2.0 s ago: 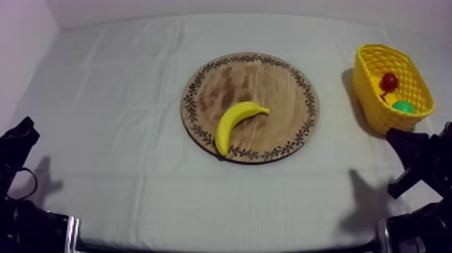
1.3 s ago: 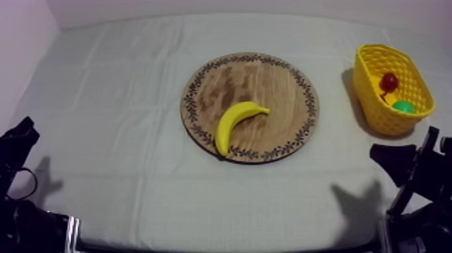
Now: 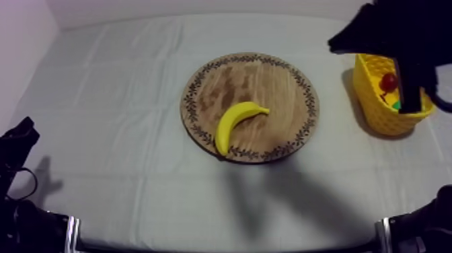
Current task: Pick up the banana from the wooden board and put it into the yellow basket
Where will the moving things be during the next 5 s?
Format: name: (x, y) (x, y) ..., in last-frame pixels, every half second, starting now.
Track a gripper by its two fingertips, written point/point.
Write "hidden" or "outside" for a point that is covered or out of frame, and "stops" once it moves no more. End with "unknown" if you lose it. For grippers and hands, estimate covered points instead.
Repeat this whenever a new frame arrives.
yellow banana: (235, 120) (235, 120) (235, 120) (235, 120) (235, 120) (235, 120) (235, 120) (234, 121) (228, 105) (227, 66) (255, 41)
robot's right gripper: (336, 41)/(336, 40) (266, 62)/(265, 58) (238, 52)/(234, 45) (252, 68)/(228, 19) (247, 98)/(226, 46) (242, 121)/(225, 77) (241, 133)/(225, 94) (233, 124)/(228, 108) (230, 107)/(226, 90) (235, 70)/(231, 48) (266, 43)/(268, 22)

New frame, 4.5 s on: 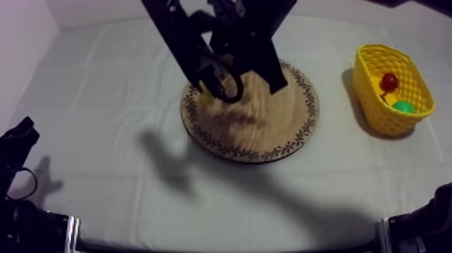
yellow banana: (227, 66) (255, 41) (340, 28) (398, 35) (411, 55) (398, 73) (392, 83) (391, 88) (391, 92) stops
robot's right gripper: (235, 70)/(231, 48) (266, 43)/(268, 22) (337, 19)/(345, 7) (397, 38)/(408, 31) (412, 58)/(423, 52) (392, 79)/(404, 74) (383, 85)/(411, 73) (392, 70)/(422, 57) (402, 62)/(432, 49) (418, 64)/(429, 57) (416, 100)/(417, 100)

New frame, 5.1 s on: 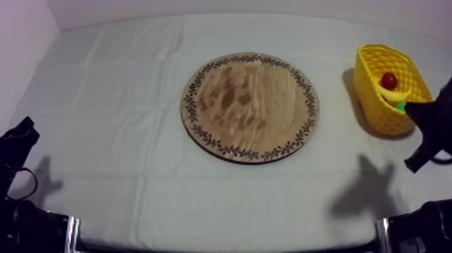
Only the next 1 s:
robot's right gripper: (413, 107)/(413, 107) (406, 126)/(406, 126) (403, 126)/(404, 126)

